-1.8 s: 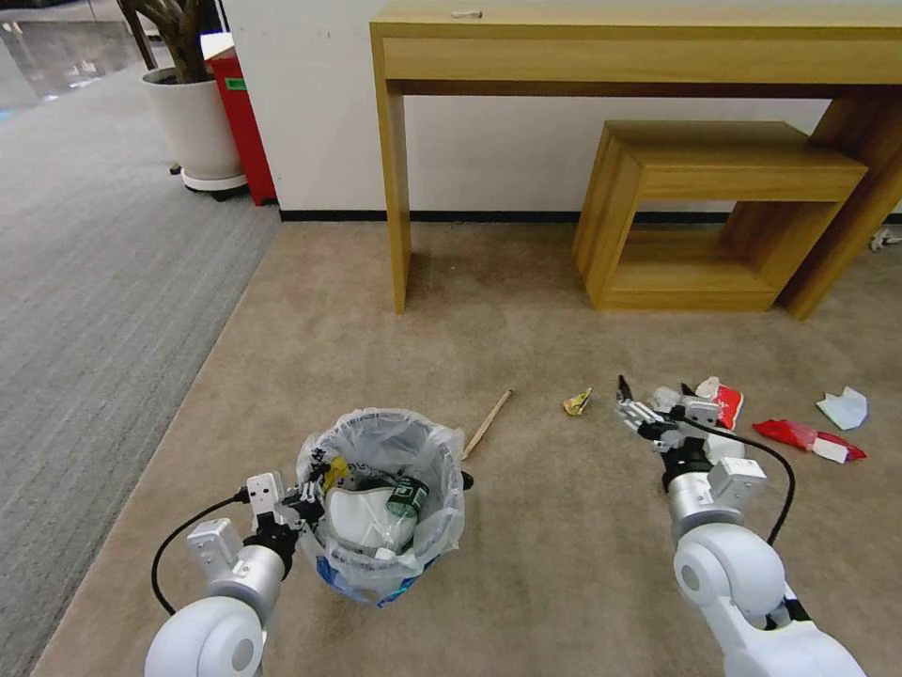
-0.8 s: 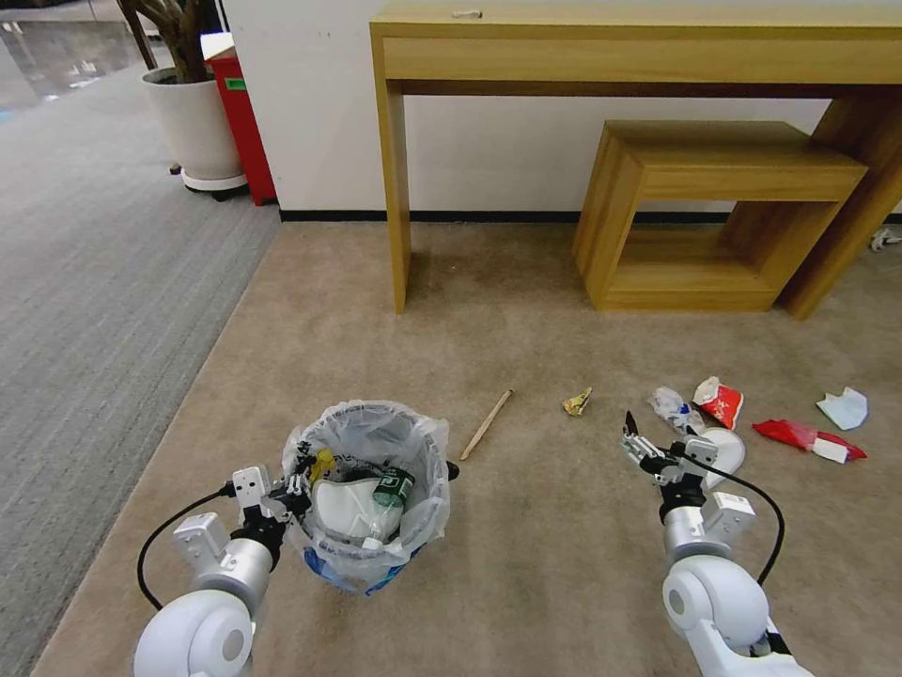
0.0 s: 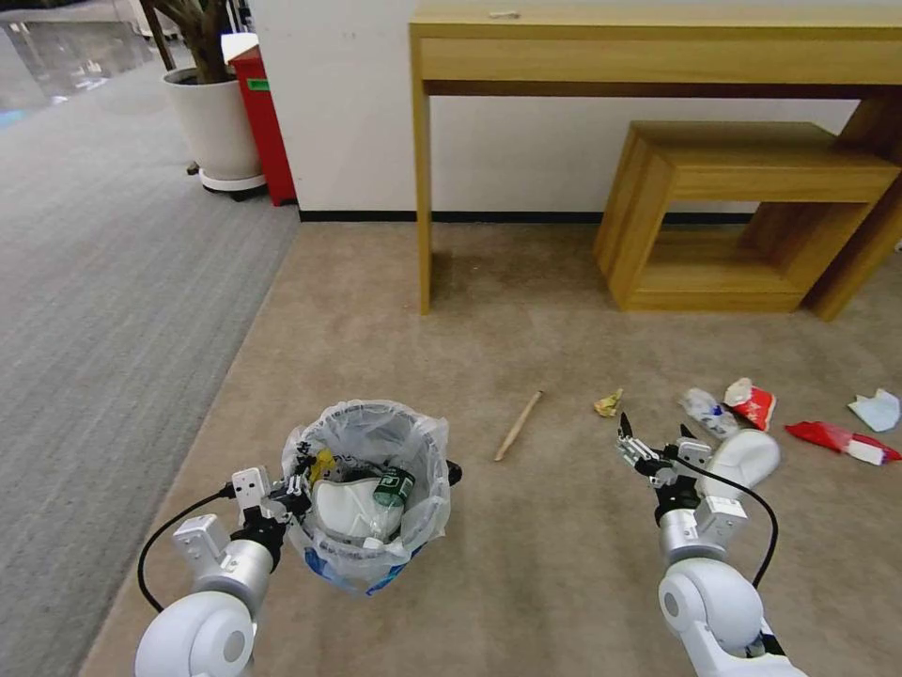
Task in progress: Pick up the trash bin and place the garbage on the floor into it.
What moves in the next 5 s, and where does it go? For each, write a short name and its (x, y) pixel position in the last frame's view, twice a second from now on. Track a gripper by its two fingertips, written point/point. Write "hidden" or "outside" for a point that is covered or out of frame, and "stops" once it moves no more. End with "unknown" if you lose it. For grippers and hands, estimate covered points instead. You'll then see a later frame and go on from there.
wooden stick: (519, 426) (537, 425) (537, 425) (538, 430) (539, 440) (540, 450) (545, 471) (551, 492) (555, 512) (560, 532) (560, 532)
robot's right gripper: (683, 428)/(624, 416) (683, 425)/(623, 414) (686, 426)/(624, 417) (684, 425)/(623, 417) (680, 424)/(624, 417) (679, 424)/(622, 418) (678, 425)/(621, 419) (678, 425)/(622, 419) (679, 426)/(623, 420) (681, 427)/(622, 420) (667, 442)/(609, 433)

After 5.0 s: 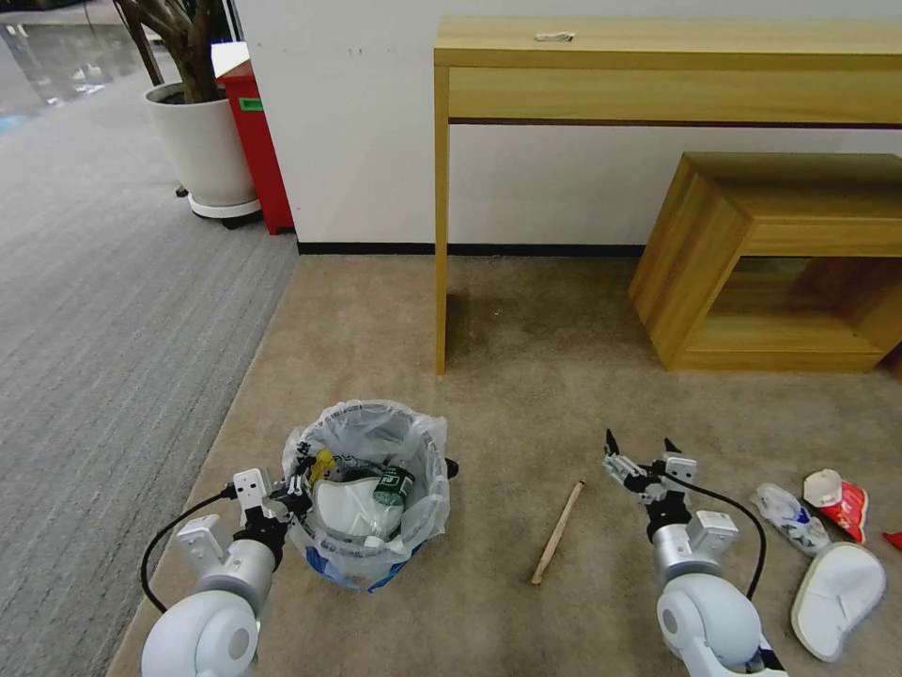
robot's right gripper: (667, 442)/(609, 433) (647, 464)/(591, 455) (621, 498)/(567, 488) (594, 528)/(541, 517) (571, 555)/(519, 544) (562, 559)/(511, 547) (562, 559)/(512, 545) (566, 561)/(517, 547) stops

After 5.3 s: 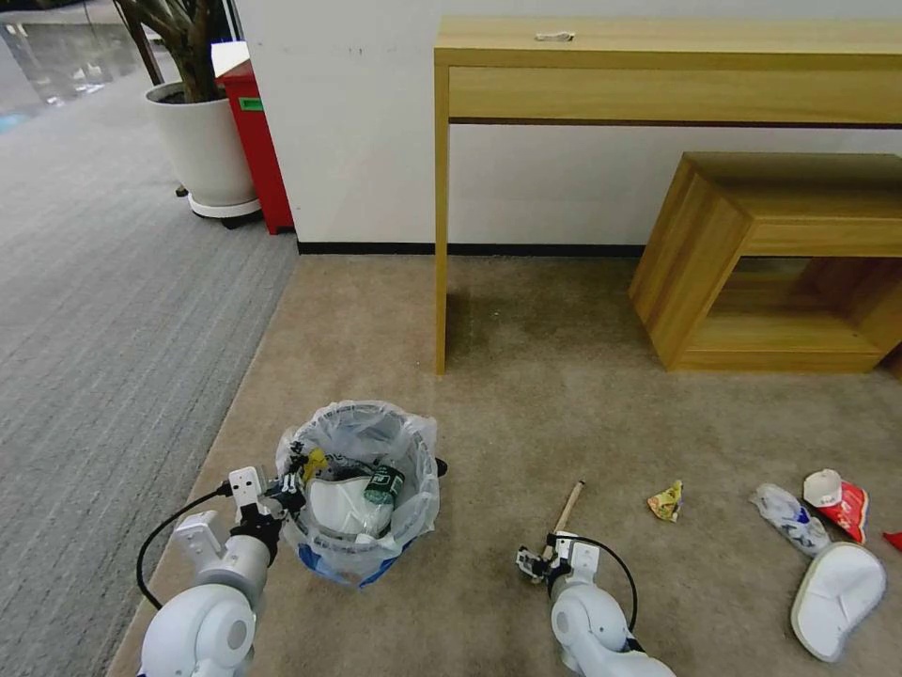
wooden stick: (560, 532) (560, 532) (560, 532) (560, 532) (560, 532) (558, 531) (556, 531) (554, 529) (552, 528) (549, 526) (542, 521)
robot's right gripper: (571, 561)/(524, 548) (572, 561)/(524, 548) (569, 564)/(522, 553) (564, 568)/(516, 557) (557, 570)/(510, 562) (553, 567)/(509, 559) (546, 563)/(512, 557) (545, 562)/(513, 557) (546, 562)/(519, 557) (546, 562)/(525, 558) (541, 560)/(534, 559)

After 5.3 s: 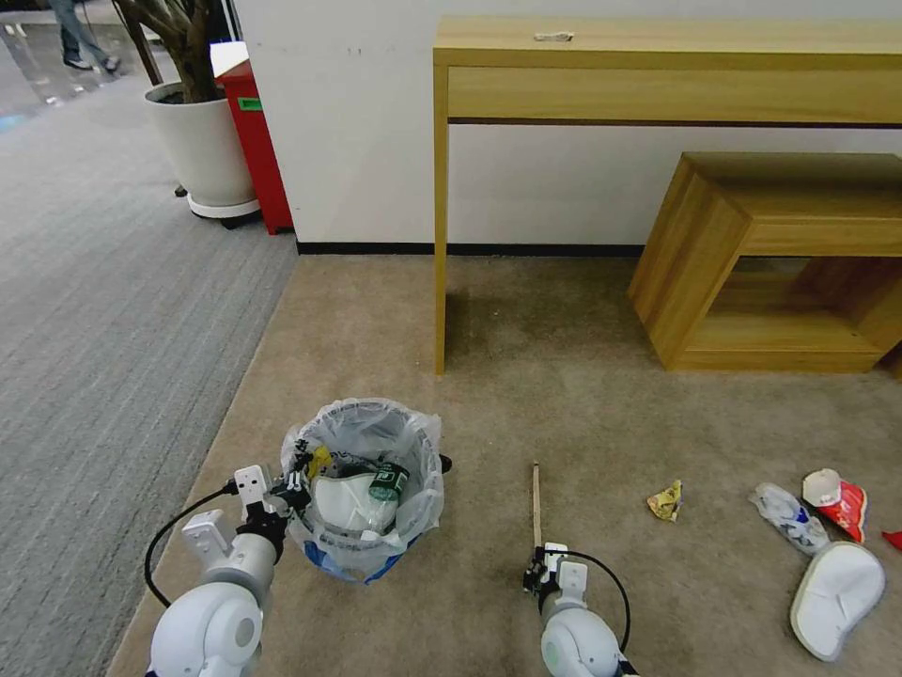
trash bin with plastic liner: (364, 488) (365, 490) (368, 492) (372, 495) (376, 498) (383, 503) (391, 513) (399, 519) (407, 520) stops
wooden stick: (537, 518) (543, 517) (546, 500) (545, 458) (544, 417) (529, 379) (499, 371) (468, 375) (437, 379) (404, 371) (390, 396)
robot's left gripper: (306, 459)/(308, 459) (308, 460)/(310, 459) (309, 462)/(311, 462) (313, 466)/(315, 465) (319, 467)/(320, 466) (325, 469)/(327, 469) (336, 478)/(338, 478) (344, 485)/(345, 485) (355, 489)/(356, 488) (360, 490)/(362, 490) (362, 488)/(364, 488)
robot's right gripper: (540, 560)/(535, 559) (546, 558)/(546, 558) (548, 558)/(548, 558) (568, 529)/(568, 529) (560, 474)/(560, 474) (533, 445)/(533, 445) (513, 439)/(513, 439) (505, 447)/(505, 447) (477, 452)/(477, 452) (442, 449)/(442, 449) (429, 468)/(429, 468)

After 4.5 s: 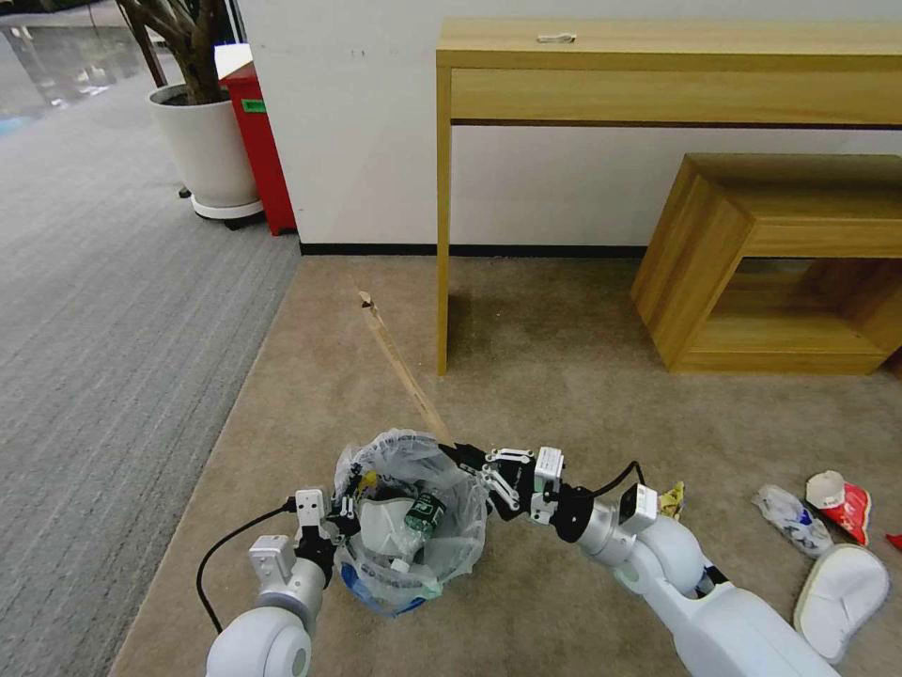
trash bin with plastic liner: (411, 520) (413, 519) (411, 518) (410, 518) (406, 516) (406, 517) (404, 521) (403, 517) (396, 503) (391, 491) (388, 487)
wooden stick: (404, 371) (390, 396) (386, 420) (388, 437) (389, 511) (385, 515) (386, 519) (386, 514) (380, 500) (372, 488) (368, 483)
robot's left gripper: (360, 490)/(362, 490) (362, 488)/(364, 488) (359, 484)/(360, 484) (355, 480)/(356, 480) (350, 477)/(352, 477) (351, 479)/(352, 478) (347, 485)/(349, 485) (346, 482)/(347, 482) (338, 471)/(339, 471) (330, 458)/(331, 457) (329, 453)/(330, 452)
robot's right gripper: (442, 449)/(442, 449) (429, 468)/(429, 468) (426, 486)/(426, 487) (430, 500)/(428, 504) (439, 488)/(424, 529) (451, 470)/(426, 535) (481, 429)/(450, 484) (514, 415)/(481, 466) (554, 408)/(517, 453) (593, 412)/(550, 449) (643, 412)/(590, 435)

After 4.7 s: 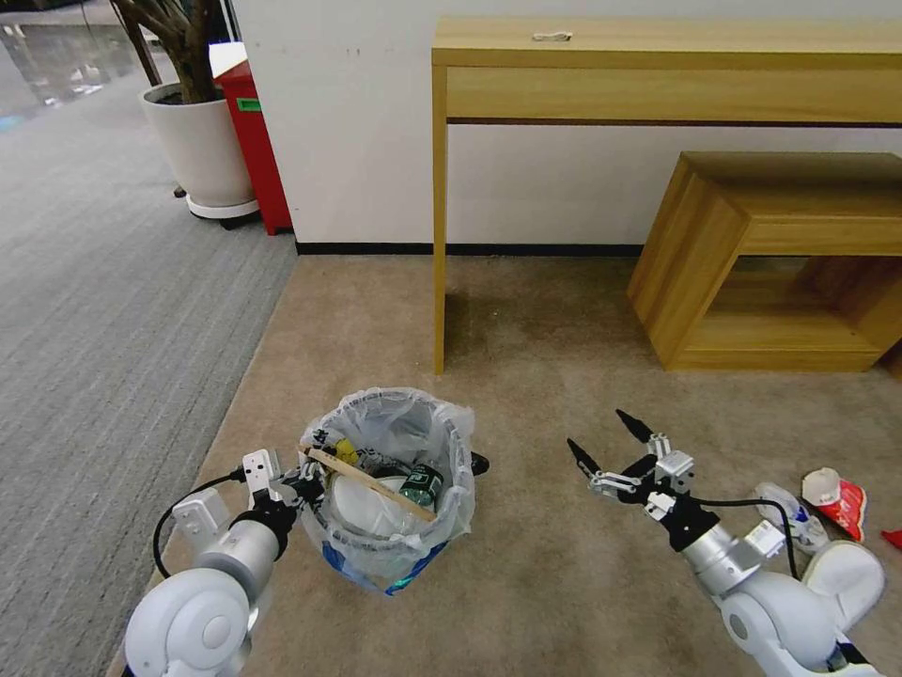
trash bin with plastic liner: (389, 488) (387, 486) (385, 486) (387, 492) (391, 498) (393, 501) (396, 503) (397, 505) (397, 504) (395, 502) (390, 499)
wooden stick: (369, 484) (368, 483) (367, 483) (370, 490) (371, 497) (374, 498) (377, 500) (379, 500) (379, 498) (377, 496) (372, 493)
robot's left gripper: (328, 454)/(329, 453) (328, 451)/(330, 451) (325, 452)/(327, 452) (326, 456)/(327, 455) (330, 463)/(331, 462) (340, 468)/(342, 468) (339, 464)/(341, 464) (337, 463)/(339, 462) (337, 461)/(338, 461) (335, 459)/(336, 459) (330, 459)/(331, 458)
robot's right gripper: (616, 414)/(568, 444) (654, 412)/(598, 430) (658, 417)/(601, 432) (673, 425)/(614, 435) (676, 431)/(617, 440) (680, 435)/(621, 444) (682, 435)/(624, 445) (687, 434)/(628, 444) (686, 434)/(627, 444) (683, 433)/(625, 443) (678, 432)/(620, 441)

